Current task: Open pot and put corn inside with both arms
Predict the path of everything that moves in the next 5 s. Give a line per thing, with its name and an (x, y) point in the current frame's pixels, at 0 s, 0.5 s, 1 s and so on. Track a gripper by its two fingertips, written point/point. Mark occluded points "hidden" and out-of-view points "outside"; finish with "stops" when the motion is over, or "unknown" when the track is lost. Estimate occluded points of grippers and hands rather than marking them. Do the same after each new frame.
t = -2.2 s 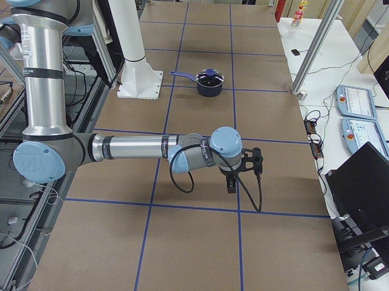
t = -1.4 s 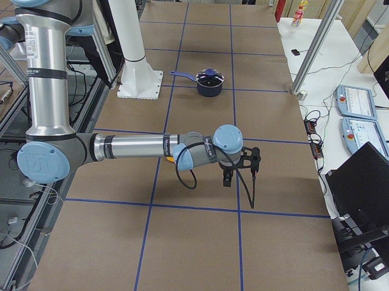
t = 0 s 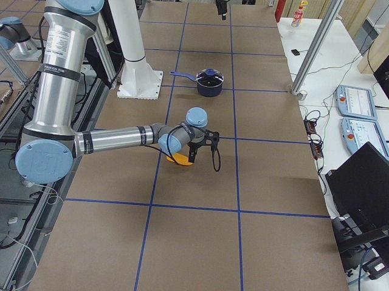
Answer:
yellow corn cob: (179, 159) (179, 159) (179, 159) (179, 159) (180, 158) (180, 158) (180, 158) (180, 158) (180, 157) (182, 154) (183, 151)
robot's left gripper: (220, 15)/(223, 19) (219, 28)/(224, 34) (220, 36)/(225, 43) (222, 42)/(228, 49) (219, 54)/(224, 62) (217, 61)/(221, 69) (213, 65)/(216, 74) stops
robot's right gripper: (196, 144)/(193, 160) (189, 146)/(185, 160) (184, 150)/(181, 164) (182, 151)/(178, 165) (181, 151)/(179, 162) (183, 149)/(181, 159) (187, 148)/(184, 157) (187, 151)/(184, 162) (186, 155)/(183, 166) (186, 157)/(184, 163) (188, 151)/(186, 158)

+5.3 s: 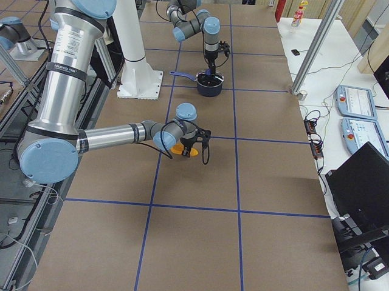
yellow corn cob: (184, 150) (184, 150) (185, 149) (193, 141) (201, 130) (209, 101) (209, 81) (210, 75) (212, 71) (213, 72) (211, 76)
glass lid with blue knob: (210, 76) (210, 76) (210, 76) (210, 73) (210, 71) hidden (222, 41) stops
robot's left gripper: (210, 67)/(212, 77) (209, 68)/(211, 77) (209, 69)/(210, 77) (208, 70)/(209, 77) (210, 64)/(211, 70) (216, 48)/(215, 54) (222, 35)/(220, 40) (220, 30)/(218, 34) stops
robot's right gripper: (190, 150)/(188, 156) (190, 150)/(188, 156) (191, 149)/(189, 156) (192, 149)/(190, 155) (207, 131)/(205, 137) (216, 103)/(214, 108) (213, 83)/(210, 87) (215, 74)/(212, 78) (218, 71)/(216, 75) (217, 76)/(214, 80) (213, 79)/(211, 83)

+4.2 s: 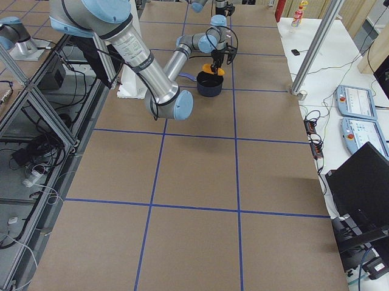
yellow corn cob: (213, 70) (212, 74) (211, 78) (210, 82) stops
robot's left gripper: (222, 28)/(218, 32) (222, 29)/(218, 33) (221, 29)/(218, 33) (222, 28)/(218, 33) (224, 22)/(220, 27) (231, 7)/(227, 12) outside outside outside outside outside
robot's right gripper: (217, 73)/(215, 77) (215, 77)/(212, 81) (213, 79)/(211, 83) (217, 75)/(213, 84) (233, 73)/(230, 84) (253, 90)/(254, 103) (262, 116)/(265, 132) (254, 144)/(257, 163) (246, 155)/(248, 175) (241, 159)/(242, 180) (238, 161)/(238, 182)

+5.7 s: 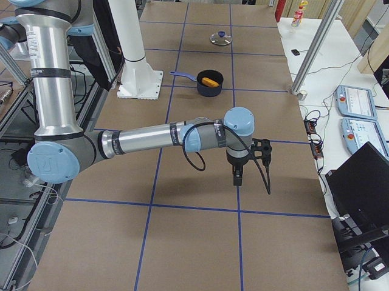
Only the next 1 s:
robot's right gripper: (237, 161)/(238, 182) (236, 161)/(236, 182) (227, 162)/(226, 183)

